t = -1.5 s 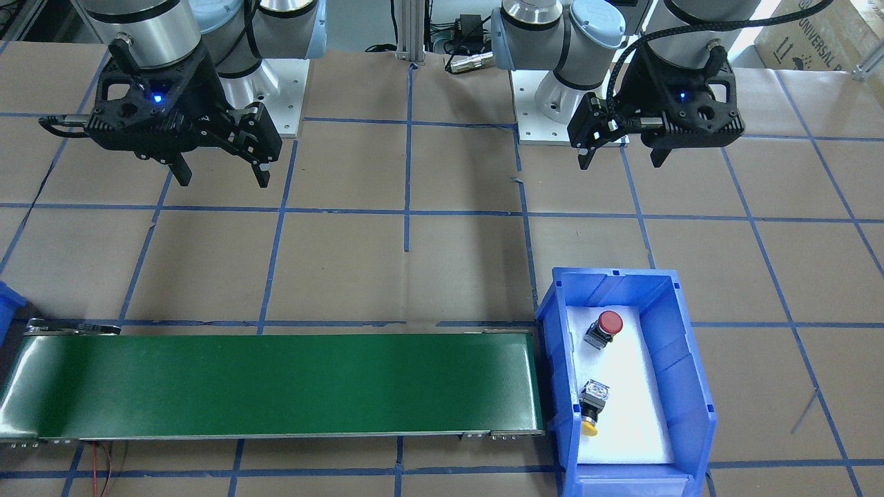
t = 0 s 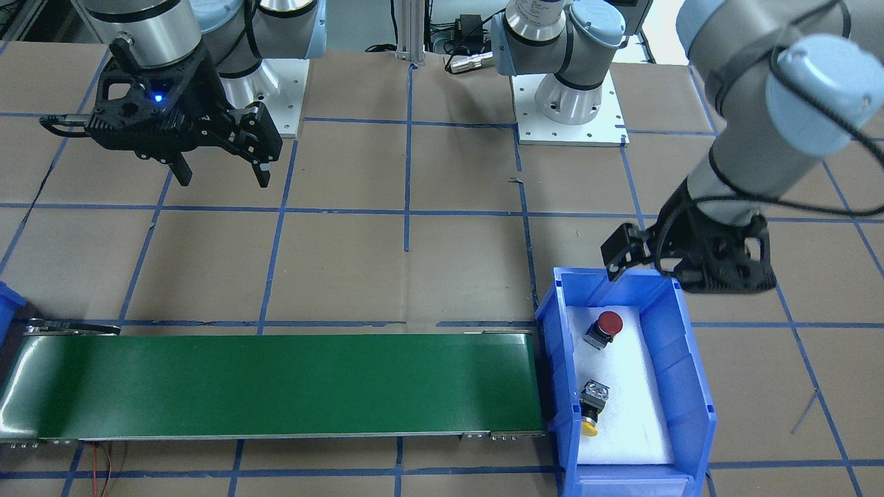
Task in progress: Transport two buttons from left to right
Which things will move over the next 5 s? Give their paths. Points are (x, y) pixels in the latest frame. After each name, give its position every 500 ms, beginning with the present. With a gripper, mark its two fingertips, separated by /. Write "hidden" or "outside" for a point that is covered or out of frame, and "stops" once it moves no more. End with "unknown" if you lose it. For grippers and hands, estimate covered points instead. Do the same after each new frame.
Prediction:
red push button: (604, 329) (604, 329) (604, 329) (604, 329) (604, 329) (605, 330) (610, 325) (615, 321) (620, 316) (568, 317) (532, 338)
robot's left gripper: (670, 287)/(609, 286) (658, 321)/(601, 317) (645, 323)/(590, 317) (637, 323)/(584, 316) (633, 328)/(585, 321) (628, 332)/(587, 326) (624, 334)/(597, 331) (646, 330)/(621, 328) (622, 306)/(598, 311) (567, 317)/(544, 325) (536, 336)/(514, 347)

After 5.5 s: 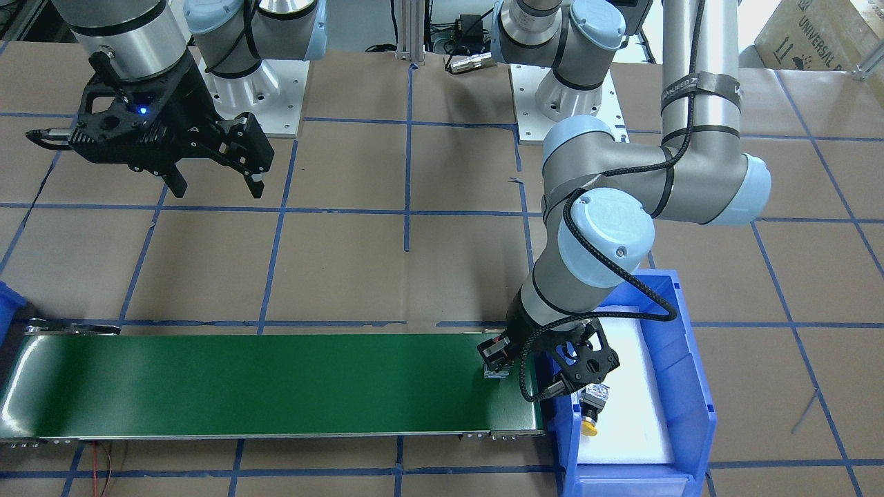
red push button: (497, 362) (488, 363) (479, 364) (471, 364) (463, 363) (456, 363) (448, 363) (440, 363) (431, 363) (421, 363) (412, 363)
robot's left gripper: (517, 354)/(497, 365) (508, 358)/(487, 368) (502, 346)/(456, 368) (536, 346)/(482, 364) (610, 350)/(553, 358) (663, 352)/(606, 347) (670, 356)/(616, 338) (665, 374)/(612, 356) (663, 388)/(609, 369) (648, 402)/(597, 383) (644, 409)/(593, 390)
robot's right gripper: (257, 192)/(187, 191) (255, 192)/(185, 192) (241, 192)/(169, 190) (235, 191)/(163, 188) (235, 191)/(164, 188) (234, 192)/(163, 188) (204, 208)/(130, 207) (129, 229)/(49, 239) (82, 222)/(1, 250) (74, 225)/(5, 269) (69, 234)/(13, 288)

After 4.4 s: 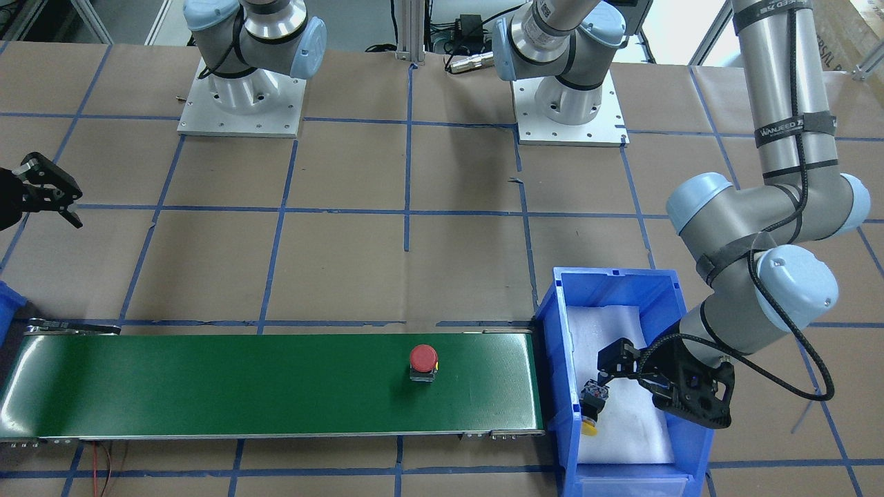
red push button: (423, 363) (413, 363) (404, 363) (397, 364) (390, 364) (381, 364) (371, 364) (360, 364) (351, 364) (343, 364) (335, 364)
yellow push button: (593, 406) (593, 406) (593, 406) (593, 406) (593, 406) (593, 406) (593, 406) (598, 403) (608, 398) (619, 388) (624, 355)
robot's left gripper: (650, 401)/(599, 382) (645, 408)/(594, 390) (639, 410)/(588, 392) (636, 411)/(585, 392) (631, 412)/(582, 394) (627, 411)/(579, 393) (622, 410)/(576, 393) (613, 408)/(576, 394) (609, 407)/(585, 397) (632, 379)/(608, 371) (620, 338)/(594, 335)
robot's right gripper: (75, 225)/(3, 266) (71, 232)/(14, 286) (81, 249)/(35, 305) (108, 282)/(70, 336) (99, 304)/(67, 360) (106, 312)/(78, 368) (124, 316)/(101, 372) (133, 317)/(112, 373) (141, 317)/(123, 373) stops

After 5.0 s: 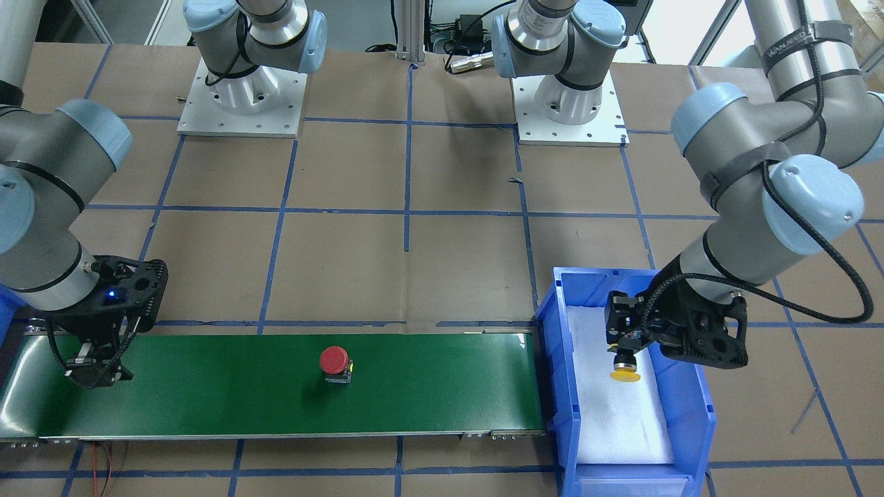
red push button: (336, 364) (327, 364) (318, 364) (308, 365) (298, 365) (289, 366) (280, 366) (270, 366) (261, 366) (251, 366) (242, 366)
yellow push button: (626, 355) (581, 356) (536, 358) (499, 362) (487, 373) (477, 381) (469, 381) (460, 381) (451, 381) (442, 381) (434, 382)
robot's left gripper: (623, 339)/(598, 336) (561, 332)/(535, 332) (533, 335)/(508, 337) (508, 351)/(484, 354) (502, 366)/(475, 369) (515, 356)/(460, 359) (555, 299)/(496, 300) (633, 209)/(571, 210) (640, 167)/(574, 169) (645, 166)/(579, 168) (647, 163)/(582, 166)

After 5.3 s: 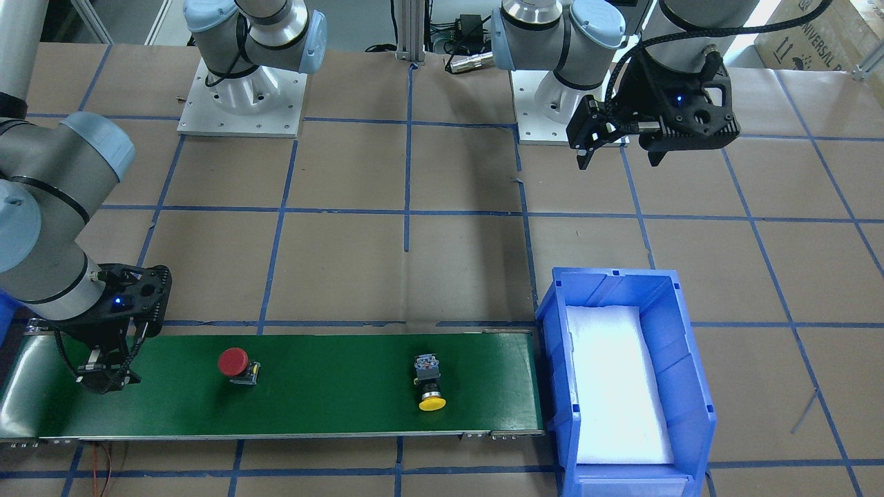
red push button: (238, 366) (228, 366) (218, 366) (209, 366) (200, 366) (188, 366) (178, 366) (168, 367) (159, 367) (150, 367) (141, 367)
yellow push button: (430, 382) (420, 382) (410, 382) (402, 382) (394, 382) (382, 382) (371, 383) (363, 383) (354, 384) (344, 384) (334, 384)
robot's right gripper: (150, 321)/(136, 377) (148, 323)/(134, 378) (148, 323)/(134, 379) (146, 327)/(133, 383) (144, 337)/(128, 395) (150, 336)/(135, 393) stops

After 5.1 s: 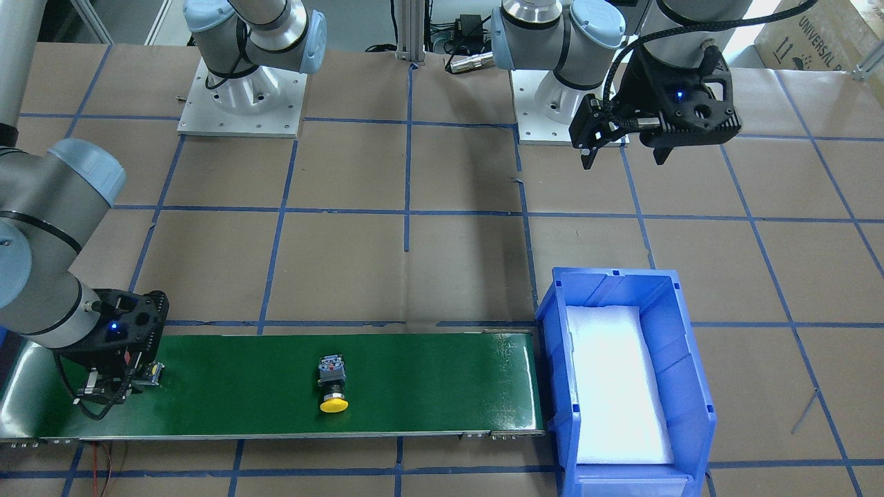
yellow push button: (331, 384) (325, 384) (315, 384) (305, 384) (295, 384) (286, 384) (278, 384) (268, 384) (258, 384) (250, 384) (242, 385)
robot's right gripper: (152, 339)/(138, 388) (137, 353)/(131, 375) (58, 356)/(48, 380) outside outside outside outside outside outside outside (81, 325)/(9, 359)

